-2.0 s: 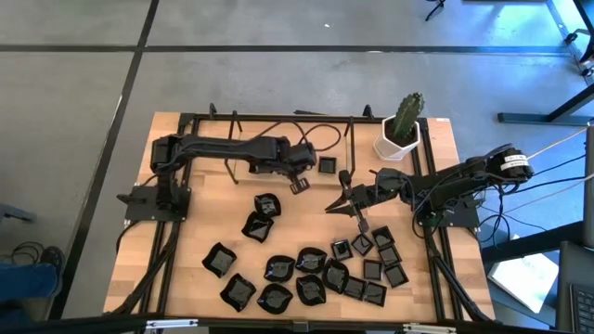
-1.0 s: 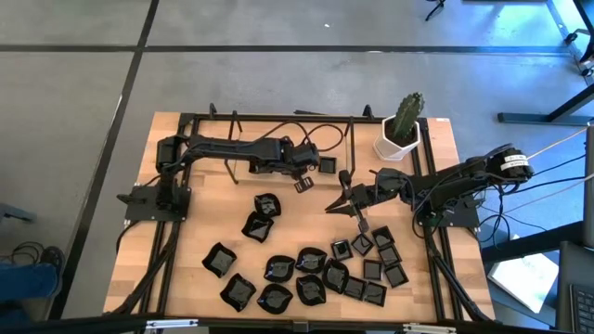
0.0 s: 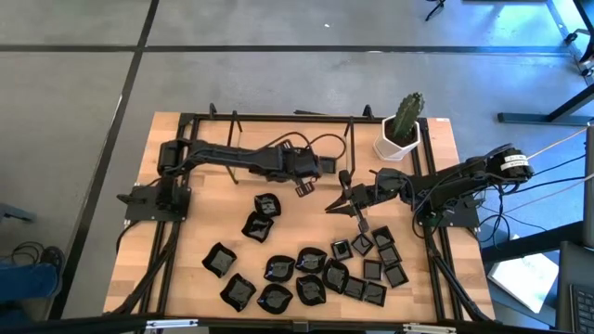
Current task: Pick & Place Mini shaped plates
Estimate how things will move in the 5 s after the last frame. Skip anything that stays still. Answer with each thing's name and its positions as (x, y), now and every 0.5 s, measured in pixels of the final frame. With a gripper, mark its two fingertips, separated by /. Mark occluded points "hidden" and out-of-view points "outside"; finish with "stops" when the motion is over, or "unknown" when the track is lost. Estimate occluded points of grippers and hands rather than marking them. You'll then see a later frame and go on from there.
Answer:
robot's left gripper: (301, 166)/(301, 166) (297, 166)/(297, 166) (301, 166)/(301, 167) (305, 160)/(308, 168) (302, 166)/(304, 171) (305, 158)/(306, 162) (304, 167)/(304, 167) (305, 161)/(305, 161) (290, 147)/(290, 148) (280, 139)/(280, 139) (283, 147)/(283, 147)

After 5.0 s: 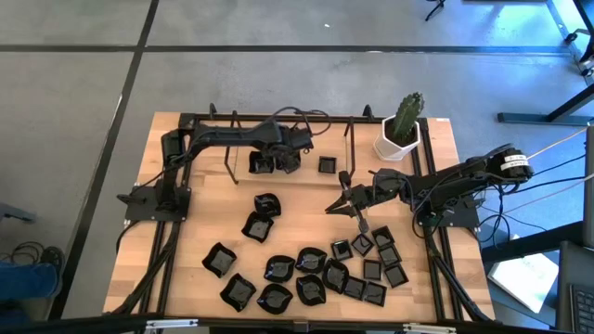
robot's left gripper: (283, 147)/(283, 147) (284, 152)/(284, 152) (286, 157)/(286, 157) (288, 162)/(288, 162) (295, 169)/(295, 169) (295, 162)/(295, 162) (300, 164)/(300, 164) (265, 182)/(265, 182) (252, 186)/(252, 186) (249, 185)/(249, 185) (253, 179)/(253, 180)

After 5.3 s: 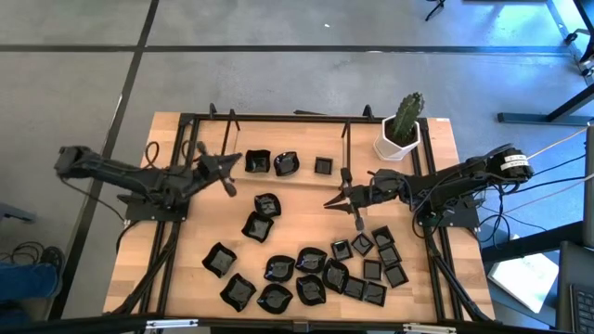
robot's left gripper: (241, 154)/(241, 154) (227, 160)/(227, 160) (235, 169)/(235, 169) (219, 159)/(219, 159) (217, 157)/(217, 157) (219, 158)/(219, 158) (230, 167)/(230, 167) (216, 150)/(216, 150) (243, 211)/(243, 211) (236, 200)/(236, 200) (237, 201)/(237, 201)
robot's right gripper: (324, 206)/(323, 204) (324, 193)/(324, 191) (323, 205)/(323, 203) (331, 199)/(331, 197) (331, 195)/(331, 193) (331, 194)/(331, 192) (331, 195)/(331, 193) (331, 198)/(331, 196) (333, 214)/(333, 213) (345, 236)/(345, 234) (348, 248)/(347, 246)

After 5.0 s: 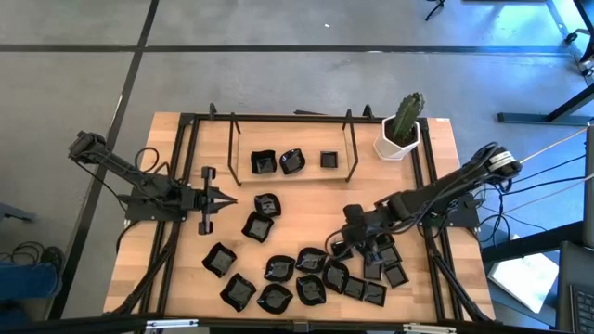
small black square plate: (342, 250) (342, 250) (342, 250) (342, 250) (341, 250) (340, 247) (337, 234) (335, 224) stops
robot's right gripper: (348, 248)/(347, 246) (357, 264)/(353, 254) (364, 257)/(362, 246) (344, 248)/(341, 237) (342, 249)/(339, 240) (340, 250)/(337, 241) (336, 228)/(336, 226) (334, 219)/(333, 214) (333, 232)/(331, 223) (337, 243)/(334, 234) (338, 246)/(335, 237)

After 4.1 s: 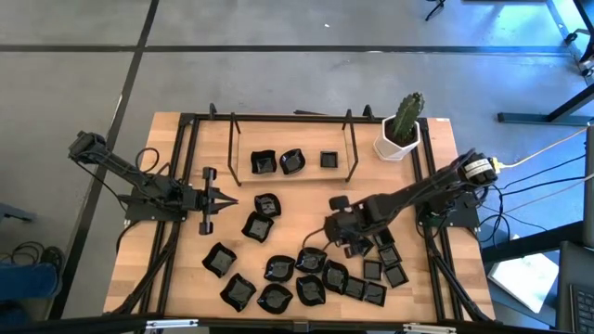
robot's right gripper: (334, 235)/(332, 227) (337, 243)/(334, 235) (338, 247)/(336, 239) (339, 248)/(336, 239) (338, 248)/(335, 240) (337, 245)/(335, 237) (337, 246)/(335, 237) (336, 237)/(335, 228) (336, 234)/(335, 226) stops

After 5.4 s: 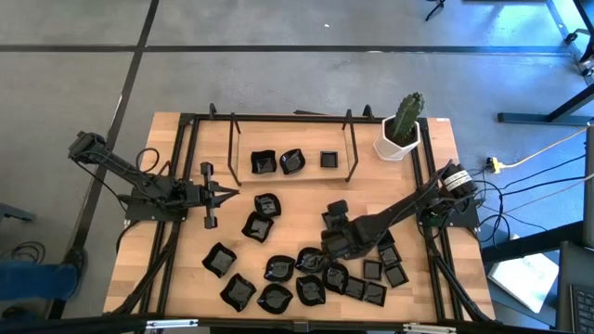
small black square plate: (331, 219) (315, 185) (314, 168) (314, 161) stops
robot's right gripper: (334, 227)/(334, 226) (317, 194)/(317, 193) (324, 170)/(324, 170) (326, 160)/(326, 160) (328, 160)/(328, 160) (328, 159)/(328, 159) (326, 161)/(326, 161) (326, 162)/(327, 162) (329, 163)/(329, 163) stops

